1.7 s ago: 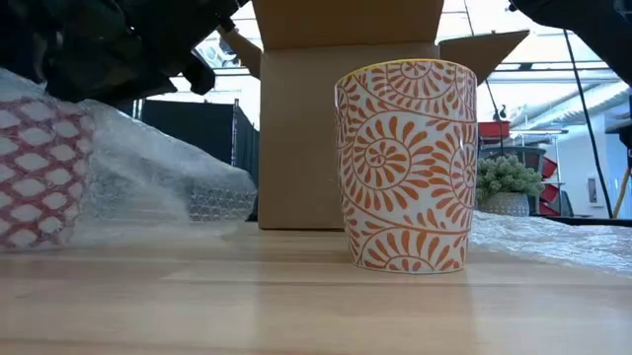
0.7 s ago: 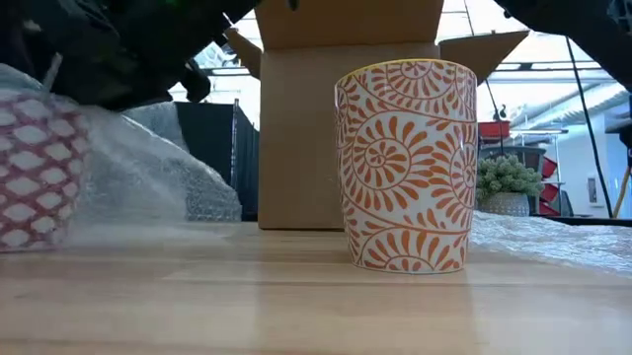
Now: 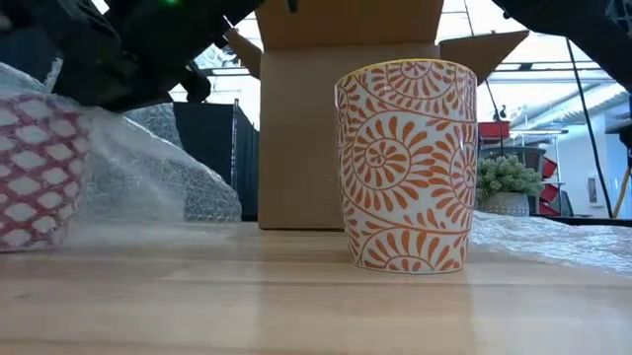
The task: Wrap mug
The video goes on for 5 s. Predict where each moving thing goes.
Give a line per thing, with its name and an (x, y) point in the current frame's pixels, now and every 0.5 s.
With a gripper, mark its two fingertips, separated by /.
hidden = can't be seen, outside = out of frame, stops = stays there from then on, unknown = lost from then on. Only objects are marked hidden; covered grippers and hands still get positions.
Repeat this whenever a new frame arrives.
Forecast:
red patterned mug: (29, 173) (27, 171) (29, 164) (26, 163) (25, 162) (24, 159) (23, 158) (20, 159) (23, 164) stops
bubble wrap sheet: (103, 172) (103, 172) (98, 169) (103, 169) (104, 167) (101, 159) (101, 157) (101, 153) (109, 153) (115, 157) (111, 170)
left gripper: outside (20, 106)/(41, 99) (28, 106)/(52, 99) (25, 106)/(48, 99) (24, 107)/(49, 99) (22, 105)/(48, 95) (20, 104)/(44, 94) (12, 100)/(34, 90) (20, 96)/(43, 85) (28, 94)/(52, 82) (16, 90)/(38, 83)
right gripper: (51, 93)/(89, 110) (46, 94)/(87, 110) (53, 95)/(88, 106) (42, 90)/(81, 100) (82, 89)/(114, 96) (136, 39)/(169, 105) (119, 40)/(160, 129) (94, 96)/(112, 117) (67, 71)/(88, 82) (44, 43)/(79, 62) (41, 79)/(94, 106)

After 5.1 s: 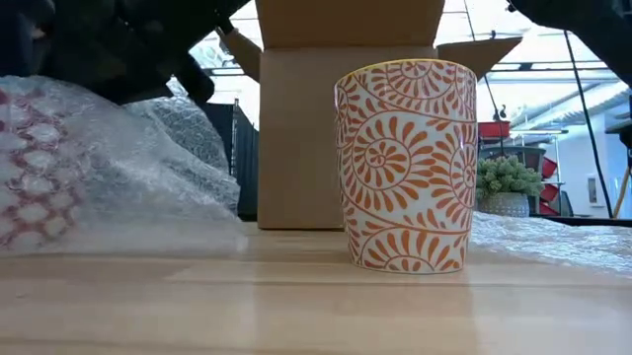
red patterned mug: (24, 169) (24, 169) (25, 169) (26, 164) (26, 160) (16, 148) (15, 148) (15, 150) (10, 158) stops
bubble wrap sheet: (111, 170) (112, 170) (111, 171) (104, 170) (99, 170) (93, 149) (92, 149) (85, 157) (78, 165) stops
left gripper: (12, 87)/(35, 79) (15, 94)/(38, 87) (20, 99)/(41, 91) (17, 90)/(38, 83) (12, 81)/(32, 74) (2, 54)/(14, 47) (2, 55)/(12, 48) (1, 58)/(11, 49) outside outside outside
right gripper: (41, 79)/(94, 106) (49, 81)/(94, 106) (49, 83)/(94, 106) (50, 81)/(95, 104) (50, 78)/(95, 101) (88, 53)/(120, 82) (127, 54)/(179, 142) (60, 51)/(113, 103) (16, 60)/(67, 85) (16, 67)/(67, 90) (16, 67)/(67, 91)

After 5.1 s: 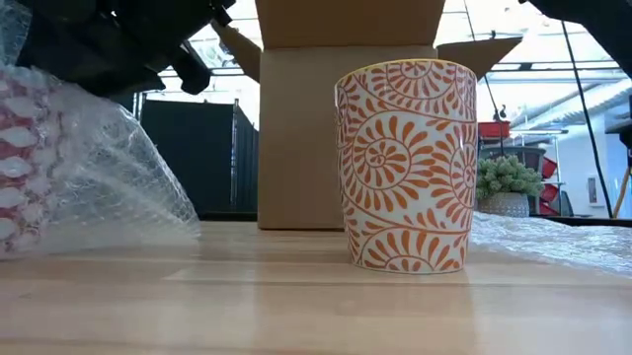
bubble wrap sheet: (77, 167) (77, 169) (77, 167) (79, 169) (79, 169) (76, 162) (66, 147) (66, 156) (67, 162) stops
right gripper: (16, 67)/(67, 91) (16, 67)/(67, 91) (0, 25)/(25, 30) (5, 74)/(49, 94) (9, 71)/(53, 88) (122, 87)/(148, 92) (76, 69)/(91, 82) (19, 74)/(40, 87) (0, 79)/(25, 91) stops

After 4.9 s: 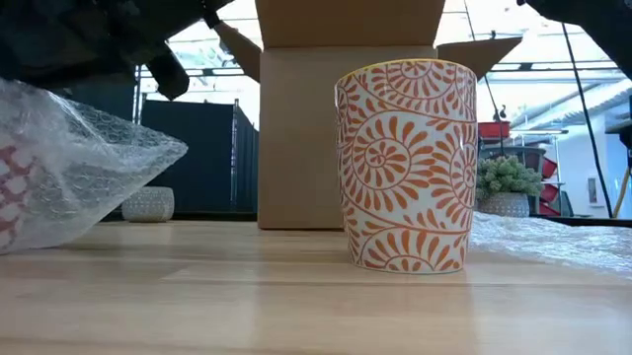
right gripper: (0, 79)/(28, 93) (0, 59)/(26, 72) (1, 59)/(30, 73) (5, 87)/(44, 106) (5, 87)/(44, 106) (2, 67)/(44, 91) (7, 74)/(54, 100) (15, 93)/(63, 116) (13, 72)/(58, 95) (10, 64)/(54, 87) (10, 84)/(54, 106)

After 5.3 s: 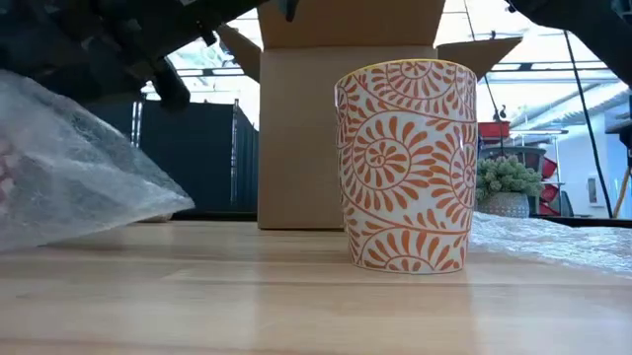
red patterned mug: (0, 172) (0, 54) hidden hidden hidden hidden hidden hidden hidden hidden hidden
bubble wrap sheet: (67, 172) (67, 73) hidden hidden hidden hidden hidden hidden hidden hidden hidden

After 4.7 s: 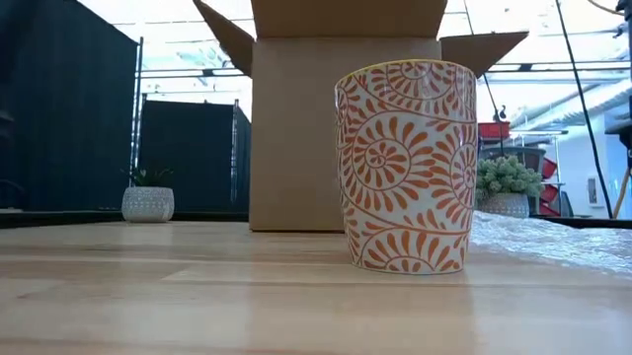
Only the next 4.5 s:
orange floral mug: (406, 165) (406, 165) (406, 165) (406, 165) (406, 165) (406, 165) (412, 166) (442, 143) (485, 63) (549, 143)
left gripper: outside outside (136, 35)/(168, 32) (145, 65)/(183, 93) (151, 109)/(189, 137) (157, 121)/(196, 148) (171, 123)/(202, 146) (214, 129)/(226, 133) (252, 135)/(260, 141) (278, 112)/(287, 158)
right gripper: outside outside (395, 10)/(421, 22) (416, 19)/(431, 20) (442, 77)/(475, 85) (427, 85)/(460, 95) (429, 120)/(453, 130) (447, 105)/(462, 112) (491, 26)/(505, 34) (551, 108)/(563, 116)

